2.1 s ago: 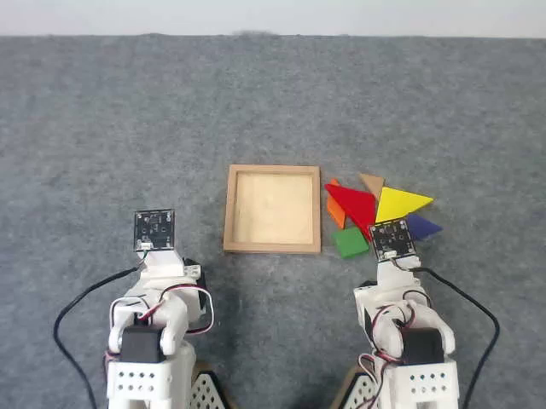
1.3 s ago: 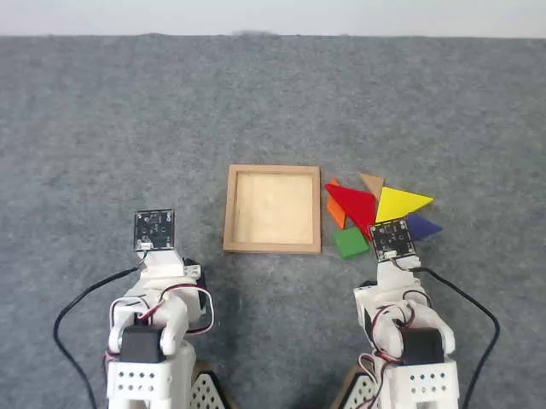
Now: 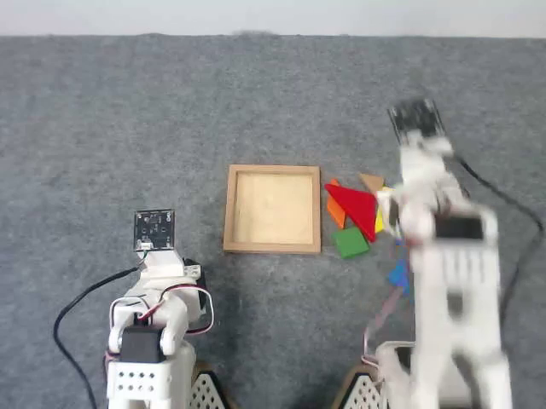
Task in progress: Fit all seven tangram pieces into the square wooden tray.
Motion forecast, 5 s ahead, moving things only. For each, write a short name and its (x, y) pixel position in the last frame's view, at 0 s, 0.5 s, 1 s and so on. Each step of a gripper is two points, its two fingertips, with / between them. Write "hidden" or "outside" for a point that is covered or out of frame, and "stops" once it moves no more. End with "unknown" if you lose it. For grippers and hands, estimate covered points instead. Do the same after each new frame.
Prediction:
large yellow triangle: (398, 205) (398, 205) (398, 205) (397, 205) (405, 205) (413, 206) (412, 205) (414, 202) (417, 198) stops
right gripper: (404, 177)/(412, 176) (375, 187)/(383, 187) (390, 183)/(404, 192) (384, 182)/(415, 205) (393, 181)/(428, 212) (402, 181)/(434, 212) (400, 180)/(434, 211) (400, 181)/(435, 210) (403, 179)/(440, 208) (407, 171)/(440, 204) (403, 171)/(434, 206)

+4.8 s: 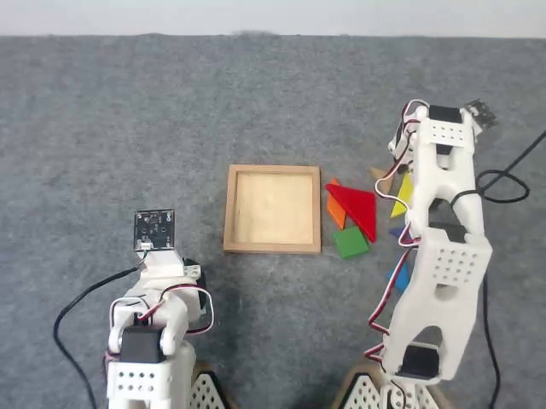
large yellow triangle: (418, 195) (417, 195) (422, 197) (399, 194) (393, 195) (397, 197) (396, 201) (390, 205) (390, 207) (399, 213) (391, 215)
small tan triangle: (383, 180) (383, 180) (383, 180) (369, 174) hidden hidden hidden hidden hidden hidden (376, 167)
right gripper: (404, 171)/(435, 205) (400, 171)/(433, 207) (411, 171)/(442, 208) (386, 170)/(425, 196) (364, 181)/(410, 187) (369, 184)/(416, 192) (369, 186)/(413, 196) (356, 191)/(399, 198) (357, 188)/(399, 191) (371, 191)/(410, 199) (381, 193)/(401, 196)

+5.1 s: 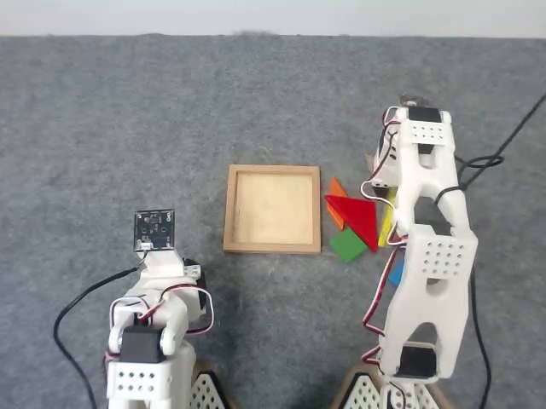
square wooden tray: (273, 209) (273, 209) (273, 209) (273, 209) (273, 209) (273, 209) (273, 209) (273, 209) (270, 209) (270, 212) (274, 224)
large yellow triangle: (389, 215) (344, 210) (310, 204) (261, 208) (247, 211) (255, 211) (263, 210) (259, 208) (246, 206) (242, 207) (249, 217)
right gripper: (383, 193)/(398, 194) (337, 186)/(352, 186) (304, 194)/(317, 193) (255, 200)/(268, 198) (241, 202)/(255, 200) (264, 194)/(277, 191) (287, 190)/(297, 186) (280, 212)/(287, 208) (264, 217)/(271, 212) (278, 229)/(285, 224) (295, 246)/(301, 241)

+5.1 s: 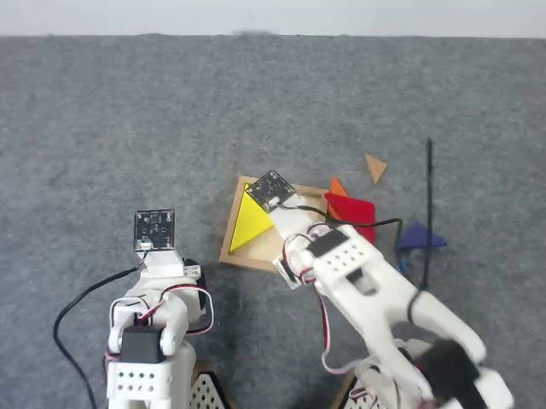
large red triangle: (358, 216) (358, 216) (358, 216) (363, 216) (363, 215) (362, 214) (359, 212) (352, 209) (333, 210) (296, 220) (290, 221)
green square: hidden (346, 246) (346, 246) (348, 251) (346, 252) (342, 254) (342, 254) (340, 255) stops
right gripper: (298, 250)/(305, 245) (344, 223)/(352, 219) (348, 219)/(365, 205) (349, 221)/(372, 203) (350, 217)/(373, 201) (341, 209)/(370, 195) (357, 210)/(378, 196) (344, 210)/(363, 198) (325, 212)/(342, 200) (291, 221)/(307, 210) (286, 222)/(304, 211)

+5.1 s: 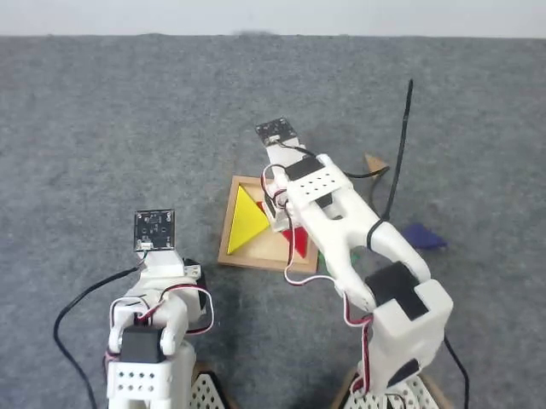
large red triangle: (289, 222) (290, 221) (292, 217) (291, 220) (289, 218) (287, 216) (286, 215) (285, 214) (288, 211) (289, 207) (290, 206)
right gripper: (285, 222)/(303, 211) (277, 217)/(294, 201) (276, 230)/(291, 210) (280, 240)/(299, 224) (275, 227)/(292, 211) (269, 215)/(286, 198) (269, 217)/(285, 198) (269, 216)/(284, 198) (269, 210)/(286, 193) (264, 213)/(283, 197) (261, 219)/(279, 203)

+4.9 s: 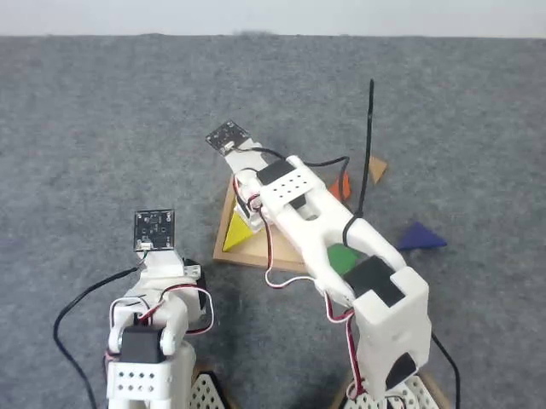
square wooden tray: (267, 222) (267, 222) (267, 222) (267, 222) (267, 222) (267, 222) (266, 225) (265, 228) (266, 236) (274, 256) (274, 256)
large yellow triangle: (242, 218) (248, 216) (242, 218) (243, 218) (244, 218) (244, 218) (243, 220) (240, 224) (241, 230) (250, 247) (250, 247)
large red triangle: (289, 205) (291, 209) (283, 213) (287, 213) (290, 209) (290, 208) (288, 213) (286, 223) (285, 241) (290, 265) (290, 265)
green square: (340, 257) (340, 257) (340, 257) (340, 257) (340, 257) (340, 257) (340, 257) (340, 258) (339, 261) (334, 271) (334, 271)
right gripper: (258, 221)/(277, 204) (270, 214)/(288, 199) (253, 231)/(270, 212) (276, 209)/(294, 193) (280, 207)/(299, 192) (276, 212)/(294, 196) (272, 219)/(290, 202) (269, 224)/(286, 207) (266, 231)/(283, 213) (260, 268)/(273, 245) (260, 268)/(273, 245)

